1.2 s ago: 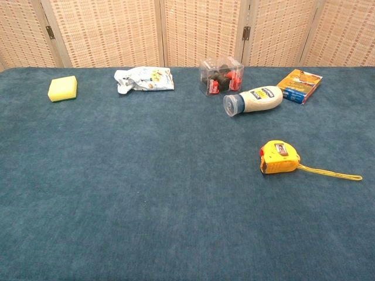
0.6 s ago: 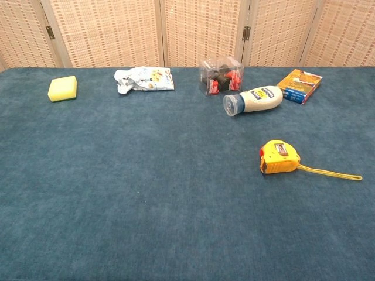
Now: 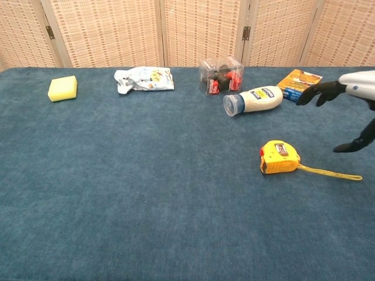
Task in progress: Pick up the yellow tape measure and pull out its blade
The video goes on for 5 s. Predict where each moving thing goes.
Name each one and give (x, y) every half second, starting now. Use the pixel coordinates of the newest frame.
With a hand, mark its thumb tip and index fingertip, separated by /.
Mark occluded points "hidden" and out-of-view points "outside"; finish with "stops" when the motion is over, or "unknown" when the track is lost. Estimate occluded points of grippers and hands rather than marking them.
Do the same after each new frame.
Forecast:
yellow tape measure: (279, 157) (279, 157) (276, 155) (254, 141) (194, 110) (147, 96) (128, 97) (120, 99) (117, 101) stops
left robot hand: outside outside outside outside outside (61, 74)/(67, 30) (87, 81)/(88, 41) (97, 90)/(95, 52) (105, 95)/(99, 58) (108, 99)/(101, 63) (103, 99)/(95, 63)
right robot hand: (334, 150)/(297, 104) (299, 166)/(269, 131) (287, 171)/(262, 142) (261, 158)/(241, 128) (201, 128)/(187, 96) (154, 113)/(145, 81) (136, 114)/(130, 83) (125, 115)/(121, 85) (120, 116)/(118, 86) stops

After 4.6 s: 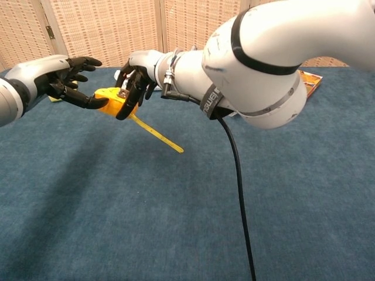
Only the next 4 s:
yellow tape measure: (115, 103) (116, 102) (117, 102) (119, 101) (120, 101) (121, 98) (129, 97) (164, 90) (193, 84)
left robot hand: (108, 100)/(101, 64) (101, 99)/(94, 63) (97, 96)/(88, 62) (92, 93)/(85, 62) (86, 88)/(88, 72) (81, 83)/(85, 82) (76, 81)/(81, 80) (54, 77)/(59, 75) (37, 74)/(42, 71)
right robot hand: (117, 118)/(116, 88) (118, 118)/(118, 88) (121, 117)/(120, 88) (122, 116)/(121, 87) (123, 116)/(122, 87) (125, 114)/(124, 85) (132, 111)/(130, 83) (169, 104)/(163, 76) (198, 99)/(189, 70)

